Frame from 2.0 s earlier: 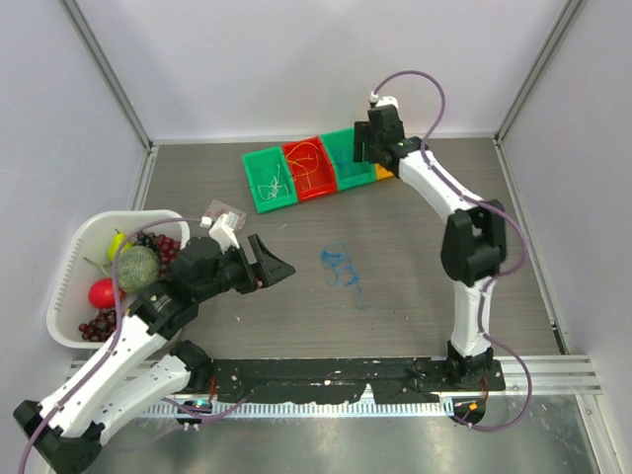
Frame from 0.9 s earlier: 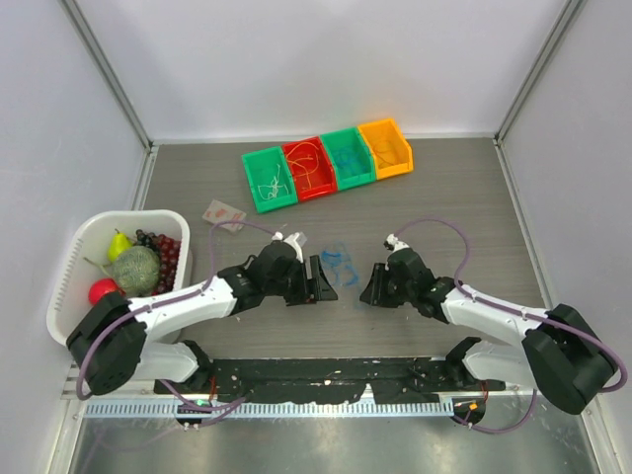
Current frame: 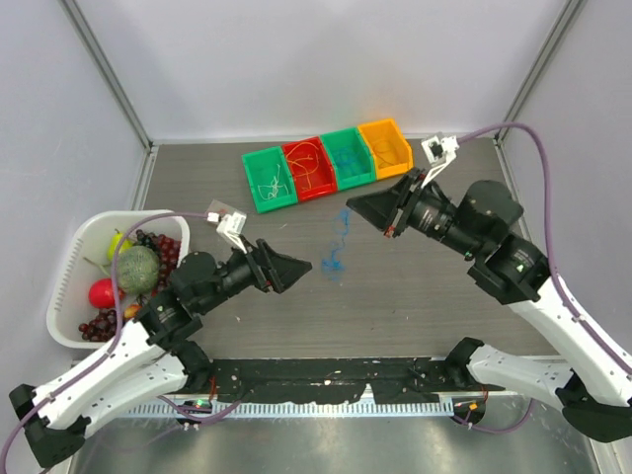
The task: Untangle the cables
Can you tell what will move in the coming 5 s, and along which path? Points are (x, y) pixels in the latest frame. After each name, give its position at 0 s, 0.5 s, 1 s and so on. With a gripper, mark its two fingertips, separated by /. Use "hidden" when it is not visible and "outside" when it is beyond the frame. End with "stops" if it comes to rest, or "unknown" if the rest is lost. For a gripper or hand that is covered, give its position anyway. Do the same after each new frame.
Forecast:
thin blue cable: (338, 246) (332, 274) (336, 231) (341, 187) (360, 208) (370, 212) (359, 220) (355, 238) (344, 247) (328, 234) (319, 265)
thin blue cable: (333, 267) (338, 312) hidden hidden (270, 275) (270, 275) hidden (270, 275) hidden (270, 275) (270, 275)
robot's left gripper: (292, 257)/(310, 263) (309, 213)/(332, 233) (331, 222)/(348, 231) (315, 256)/(322, 258) (316, 235)/(339, 245) (297, 262)/(325, 272) (305, 282)/(330, 295) (318, 283)/(329, 309) (319, 273)/(320, 307) (275, 199)/(302, 197) (299, 256)/(316, 239)
robot's right gripper: (348, 200)/(348, 200) (327, 193)/(327, 193) (333, 156)/(333, 156) (383, 94)/(383, 94) (419, 112)/(419, 112) (446, 165)/(446, 165) (425, 86)/(425, 86) (439, 143)/(439, 143) (428, 189)/(428, 189) (413, 233)/(413, 233) (372, 234)/(396, 230)

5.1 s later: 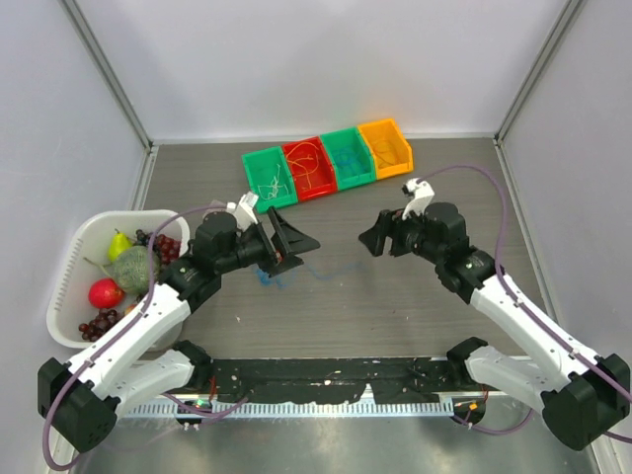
thin blue cable: (318, 270) (299, 276) (294, 273) (330, 254) (356, 233) (371, 249) (372, 257) (369, 261) (365, 248) (360, 212) hidden
robot's left gripper: (302, 260)/(318, 242) (313, 270)/(323, 260) (315, 265)/(322, 259) (288, 254)/(311, 250) (248, 256)/(277, 250) (266, 271)/(293, 264) (270, 270)/(295, 263) (271, 271)/(297, 265) (270, 272)/(295, 266) (264, 272)/(290, 267) (263, 274)/(290, 270)
robot's right gripper: (361, 238)/(383, 232) (318, 273)/(322, 261) (300, 273)/(302, 269) (341, 243)/(341, 243) (361, 234)/(361, 234) (388, 251)/(388, 251) (389, 255)/(398, 258) (378, 265)/(391, 264) (378, 260)/(378, 260) (367, 177)/(367, 177) (358, 158)/(358, 158)

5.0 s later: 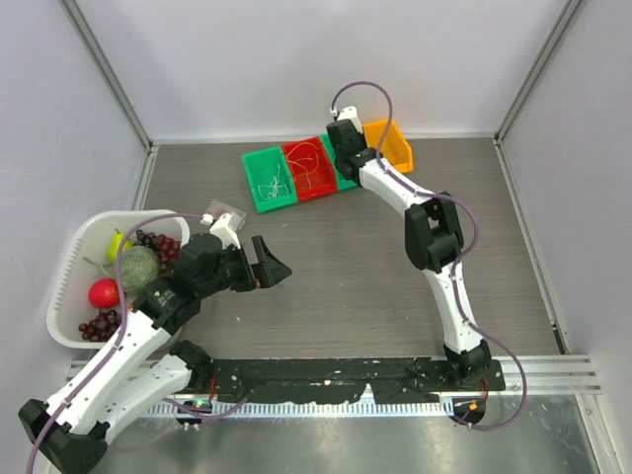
thin blue cable: (270, 275) hidden hidden (270, 275) (270, 275) (277, 281) (300, 295) (315, 300) (317, 298) (319, 288) (325, 281)
robot's left gripper: (262, 274)/(290, 269) (265, 284)/(292, 277) (267, 285)/(292, 276) (260, 281)/(287, 271) (236, 283)/(266, 272) (235, 287)/(264, 275) (259, 292)/(277, 285) (289, 305)/(304, 301) (300, 297)/(309, 295) (306, 289)/(307, 289) (293, 275)/(294, 274)
robot's right gripper: (362, 154)/(362, 154) (348, 157)/(348, 157) (348, 153)/(351, 152) (350, 149)/(363, 146) (303, 247)/(315, 244) (275, 281)/(282, 278) (314, 299)/(314, 299) (329, 301)/(329, 301) (330, 299)/(330, 299) (335, 299)/(335, 299) (366, 278)/(369, 277)

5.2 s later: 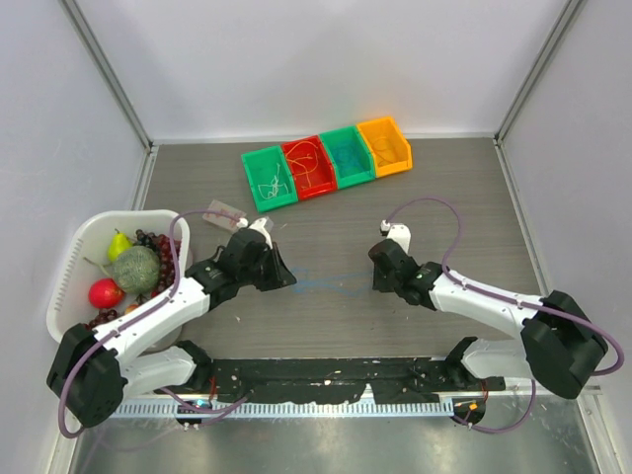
thin blue cable: (328, 282) (384, 263) (389, 263) (381, 259) (337, 253) (329, 253) (330, 250) (329, 242) stops
robot's left gripper: (292, 279)/(293, 279) (278, 286)/(300, 284) (328, 279)/(343, 280) (339, 285)/(353, 285) (304, 265)/(324, 268) (298, 268)/(322, 268) (311, 266)/(336, 263) (319, 250)/(339, 243) (334, 236)/(347, 233) (332, 250)/(343, 248) (331, 252)/(342, 249)
robot's right gripper: (378, 278)/(386, 278) (381, 275)/(383, 275) (391, 259)/(407, 262) (382, 262)/(383, 262) (339, 254)/(339, 254) (330, 251)/(330, 251) (332, 249)/(332, 249) (328, 245)/(328, 245) (331, 242)/(331, 241) (332, 237)/(332, 237) (333, 237)/(333, 237)

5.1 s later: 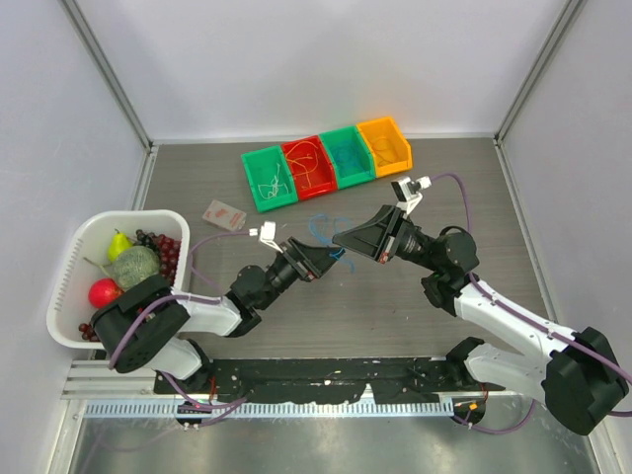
thin blue cable: (331, 239) (333, 251) (337, 234) (332, 223) (328, 230) (321, 222) (321, 243) (364, 225) (371, 175) (362, 140) (364, 135)
robot's left gripper: (332, 250)/(342, 247) (318, 237)/(328, 229) (280, 270)/(299, 259) (309, 242)/(321, 256) (323, 234)/(333, 248) (311, 228)/(312, 228) (266, 254)/(267, 253) (276, 265)/(298, 261) (271, 273)/(297, 269) (272, 274)/(297, 271) (273, 277)/(299, 274)
robot's right gripper: (334, 237)/(334, 237) (335, 243)/(335, 243) (344, 212)/(344, 212) (332, 220)/(332, 220) (332, 225)/(332, 225) (332, 219)/(332, 219) (378, 216)/(378, 216) (368, 195)/(368, 195) (367, 140)/(368, 140) (356, 94)/(356, 94) (356, 91)/(356, 91)

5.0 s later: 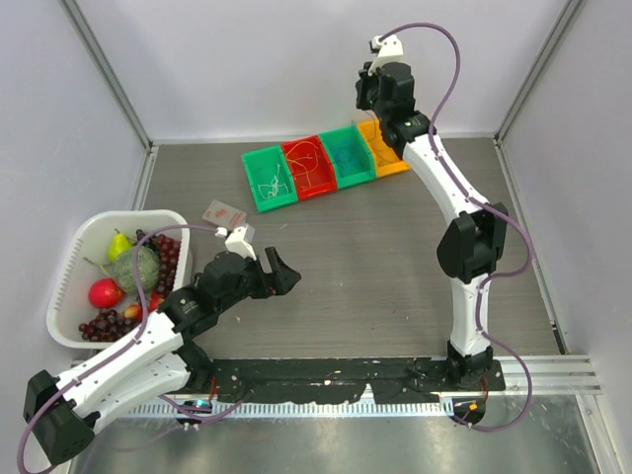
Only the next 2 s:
thin blue cable: (365, 132) (349, 156) stops
robot's right gripper: (357, 86)/(357, 86) (341, 144)/(341, 144) (336, 149)/(336, 149) (334, 149)/(350, 149) (355, 141)/(374, 141)

